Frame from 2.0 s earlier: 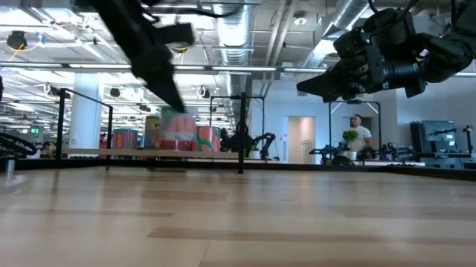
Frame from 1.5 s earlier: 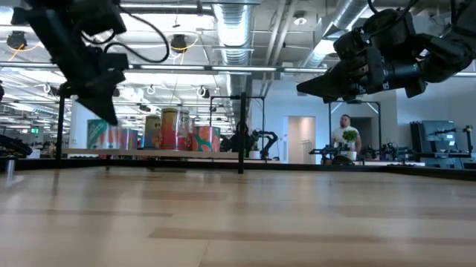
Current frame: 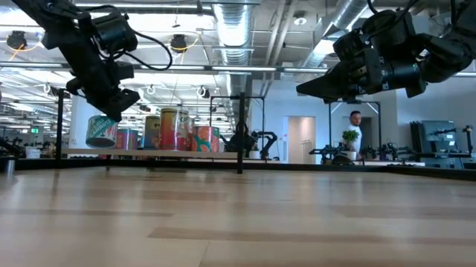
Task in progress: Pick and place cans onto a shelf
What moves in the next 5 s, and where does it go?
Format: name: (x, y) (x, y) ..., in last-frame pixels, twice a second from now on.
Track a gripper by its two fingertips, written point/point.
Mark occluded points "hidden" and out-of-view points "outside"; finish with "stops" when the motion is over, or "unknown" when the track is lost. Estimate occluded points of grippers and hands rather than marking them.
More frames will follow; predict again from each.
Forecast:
robot's left gripper: (119, 119)/(119, 119) (121, 126)/(122, 126) (124, 123)/(128, 125) (131, 126)/(133, 127) (115, 133)/(115, 133) (112, 139)/(112, 139) (128, 128)/(128, 128) (84, 101)/(84, 101) outside outside outside

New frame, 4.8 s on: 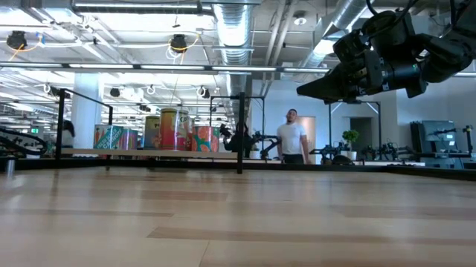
tall peaches can: hidden hidden hidden hidden (10, 98) (59, 104) (108, 110) (137, 117) (139, 125) (140, 129) (141, 129)
robot's left gripper: outside outside outside outside outside (139, 74)/(139, 74) (134, 79)/(134, 79) (141, 98)/(141, 98) (142, 110)/(142, 110) (147, 109)/(148, 109) (151, 106)/(153, 107)

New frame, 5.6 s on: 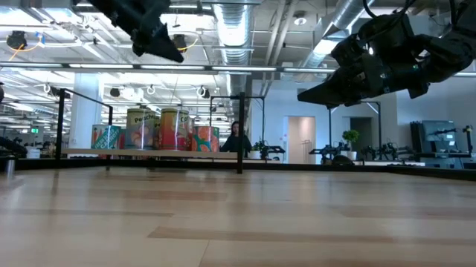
robot's left gripper: (182, 61)/(182, 61) (188, 45)/(188, 45) (182, 42)/(182, 42) (180, 41)/(180, 41) (179, 39)/(179, 39) (177, 41)/(177, 41) (178, 36)/(178, 36) (170, 34)/(170, 34) (132, 42)/(132, 42) (127, 64)/(127, 64) (127, 65)/(127, 65)
robot's right gripper: (298, 96)/(298, 96) (297, 95)/(297, 95) (310, 81)/(310, 81) (315, 80)/(315, 80) (328, 76)/(328, 77) (354, 73)/(354, 73) (367, 71)/(367, 71) (366, 75)/(366, 76) (366, 76)/(366, 76) (365, 78)/(365, 79) (363, 79)/(363, 79)

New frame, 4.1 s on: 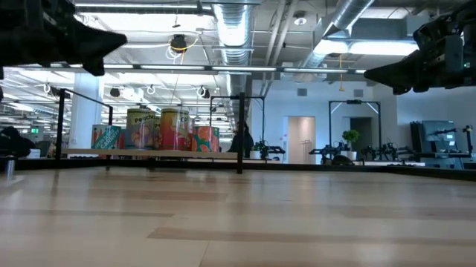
robot's left gripper: (126, 40)/(126, 40) (127, 65)/(127, 65) stops
robot's right gripper: (366, 76)/(366, 76) (365, 79)/(365, 79) (363, 79)/(363, 80) (362, 85)/(362, 85) stops

